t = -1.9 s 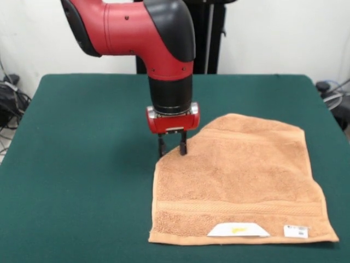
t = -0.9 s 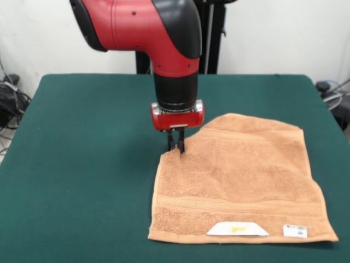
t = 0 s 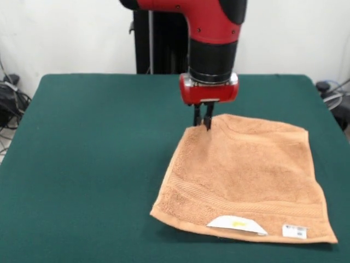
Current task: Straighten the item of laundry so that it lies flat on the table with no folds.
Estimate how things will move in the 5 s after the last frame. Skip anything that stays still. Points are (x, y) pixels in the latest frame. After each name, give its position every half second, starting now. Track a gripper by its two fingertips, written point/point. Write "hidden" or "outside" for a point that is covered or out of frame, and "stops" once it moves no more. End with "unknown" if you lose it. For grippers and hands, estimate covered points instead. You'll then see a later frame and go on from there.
gripper: (203, 129)/(203, 129) (207, 131)/(188, 132) (206, 133)/(187, 134) (198, 133)/(178, 134) (197, 132)/(177, 133) (197, 135)/(178, 136) (198, 139)/(180, 141) (194, 140)/(178, 141) (185, 141)/(185, 141) (185, 140)/(185, 140) (197, 126)/(197, 126)

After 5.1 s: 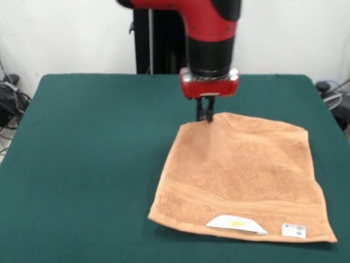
orange towel: (242, 177) (249, 171) (242, 175) stops
gripper: (209, 120)/(209, 120) (240, 102)/(240, 102) (255, 100)/(233, 102) (255, 100)/(233, 102) (248, 101)/(226, 103) (208, 110)/(186, 110) (200, 119)/(179, 120) (202, 127)/(183, 127) (202, 129)/(184, 130) (198, 135)/(180, 135) (190, 137)/(171, 137)

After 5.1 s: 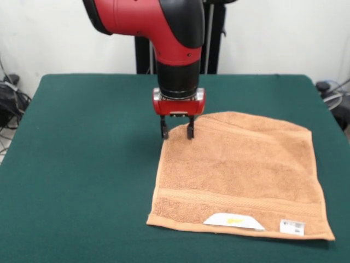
orange towel: (241, 175) (241, 175) (241, 175) (240, 174) (240, 174) (239, 173) (236, 170) (226, 156) (222, 153) (219, 156) (219, 156)
gripper: (189, 137)/(170, 137) (189, 137)/(170, 138) (190, 136)/(172, 137) (190, 138)/(172, 139) (187, 139)/(177, 139) (183, 139)/(183, 139) (185, 129)/(185, 129) (190, 97)/(190, 97) (188, 100)/(183, 100) (187, 105)/(167, 106) (181, 108)/(162, 109)

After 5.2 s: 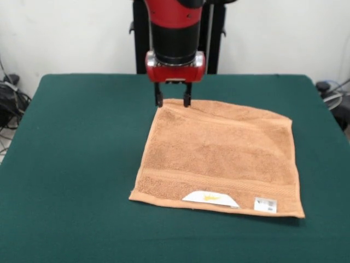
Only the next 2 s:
gripper: (201, 93)/(180, 94) (203, 93)/(182, 94) (200, 91)/(178, 91) (190, 87)/(167, 86) unknown

